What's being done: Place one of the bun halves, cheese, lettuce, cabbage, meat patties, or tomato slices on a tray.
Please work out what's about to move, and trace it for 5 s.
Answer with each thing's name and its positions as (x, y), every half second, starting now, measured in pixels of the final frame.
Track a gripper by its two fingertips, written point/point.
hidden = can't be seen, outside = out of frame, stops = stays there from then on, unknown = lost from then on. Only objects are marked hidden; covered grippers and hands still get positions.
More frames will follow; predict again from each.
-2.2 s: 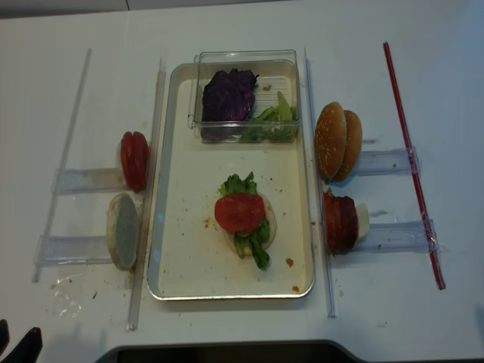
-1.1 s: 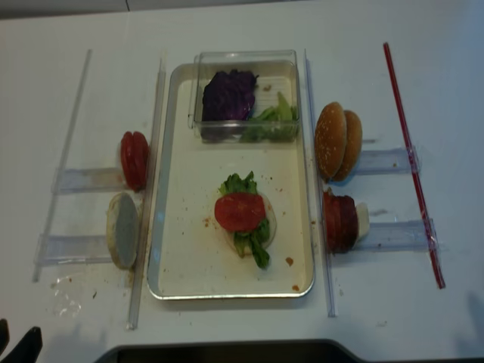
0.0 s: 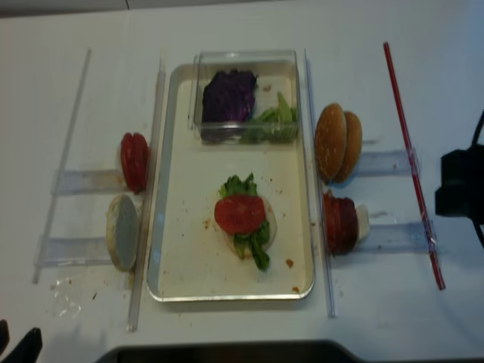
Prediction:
robot's right gripper: (462, 201)/outside (391, 216)/(429, 220) (313, 211)/(351, 208) (302, 208)/(338, 205) (304, 215)/(338, 210) (300, 217)/(334, 213) (296, 225)/(329, 221) (304, 224)/(336, 219) (320, 225)/(339, 221) (327, 225)/(337, 223) (331, 222)/(342, 220)

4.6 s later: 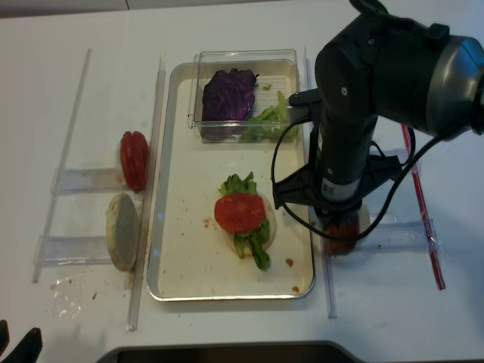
round pink meat slice: (330, 222) (333, 219) (333, 213) (308, 207) (268, 204) (240, 197) (233, 190) (233, 185) (240, 187) (241, 193) (242, 198)
robot's right gripper: (326, 225)/(337, 223) (331, 222)/(342, 220) (334, 206)/(346, 204) (297, 201)/(308, 200) (250, 194)/(260, 194) (216, 192)/(226, 193) (212, 166)/(220, 169) (222, 176)/(228, 181) (229, 186)/(235, 191) (230, 188)/(235, 194) (232, 193)/(238, 199)

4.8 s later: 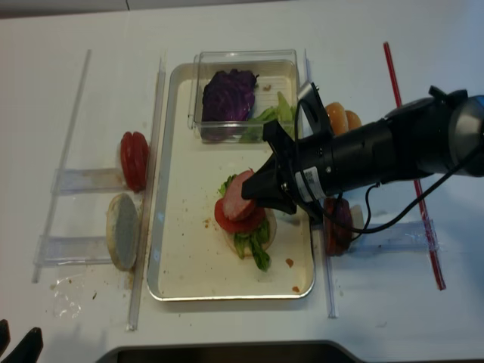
round pink meat slice: (241, 197) (242, 200) (243, 203) (244, 204) (244, 206) (243, 205) (242, 204) (245, 204) stops
robot's right gripper: (231, 191)/(236, 197) (233, 193)/(239, 200) (231, 194)/(241, 205) (229, 198)/(242, 210) (227, 199)/(244, 215) (227, 200)/(245, 217) (226, 197)/(244, 214) (232, 191)/(251, 206) (233, 183)/(254, 198) (246, 177)/(271, 188) (308, 168)/(341, 172)

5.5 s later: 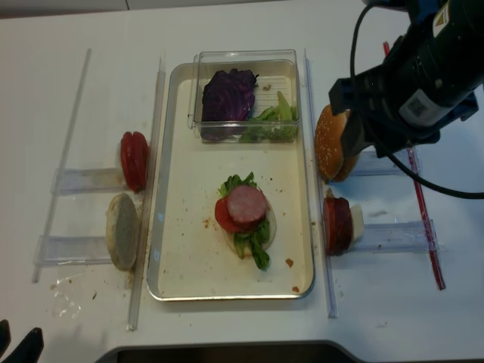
robot's right gripper: (346, 150)/(381, 151) (390, 140)/(427, 135) outside outside outside outside outside outside outside stops

